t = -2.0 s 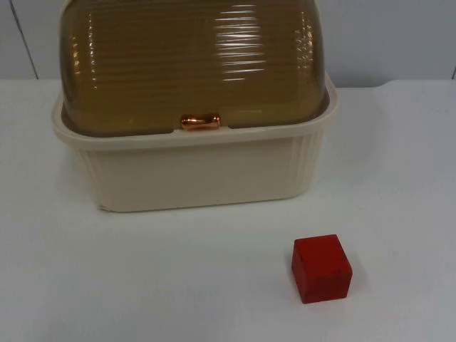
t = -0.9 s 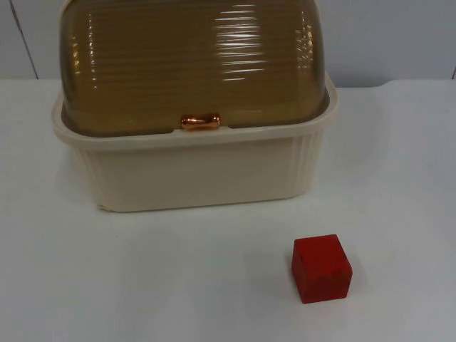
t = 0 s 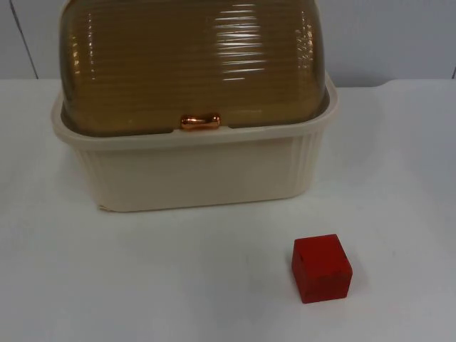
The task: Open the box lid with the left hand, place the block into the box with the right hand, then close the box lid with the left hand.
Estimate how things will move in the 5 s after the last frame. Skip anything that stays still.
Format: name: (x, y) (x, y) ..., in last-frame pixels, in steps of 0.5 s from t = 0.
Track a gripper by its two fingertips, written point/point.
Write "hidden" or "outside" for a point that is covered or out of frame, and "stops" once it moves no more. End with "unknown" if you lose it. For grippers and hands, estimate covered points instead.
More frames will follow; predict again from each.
robot's left gripper: outside (63, 68)/(102, 140) (163, 64)/(180, 150) (164, 52)/(194, 134) (192, 103)/(215, 184) (203, 132)/(212, 212) (184, 156)/(184, 158) (209, 133)/(209, 133) (198, 139)/(198, 139) (203, 138)/(203, 138) (200, 134)/(200, 134)

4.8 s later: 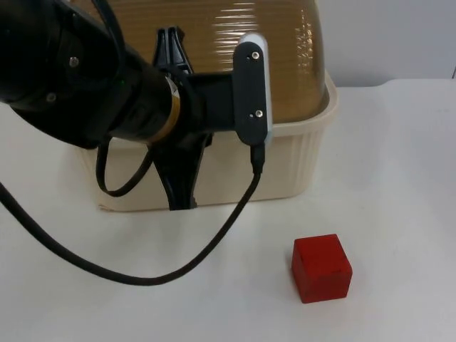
amber translucent box lid: (192, 61) (192, 54) (190, 24) (189, 14) stops
robot's left gripper: (203, 136)/(203, 136) (186, 123)/(186, 123) (193, 55)/(193, 55) (168, 8)/(168, 8) (173, 44)/(173, 44) outside stops
robot's right gripper: outside outside outside outside outside outside outside outside outside (423, 164)/outside (338, 239)/(379, 187)

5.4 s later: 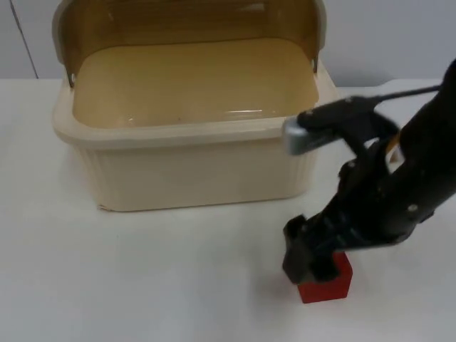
red block: (321, 269) (321, 270) (321, 271) (318, 275) hidden hidden hidden (329, 1) (286, 60) (259, 60) (261, 84)
robot's right gripper: (300, 268)/(358, 235) (284, 272)/(343, 245) (285, 280)/(328, 262) (294, 279)/(327, 269) (297, 280)/(331, 271) (333, 180)/(369, 166) outside outside (266, 55)/(297, 44) (238, 53)/(269, 44) (223, 63)/(279, 48)

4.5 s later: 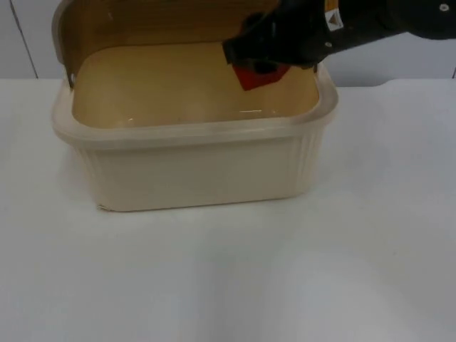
red block: (259, 60) (261, 84) (263, 108) stops
robot's right gripper: (238, 53)/(269, 44) (223, 63)/(279, 48) (221, 75)/(280, 50) outside outside stops

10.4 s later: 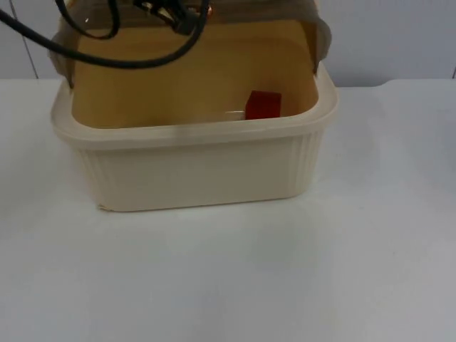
amber translucent box lid: (190, 10) (191, 33) (193, 56) (194, 61) stops
robot's left gripper: outside (214, 89)/(214, 89) (198, 54)/(198, 54) outside outside outside outside outside outside stops

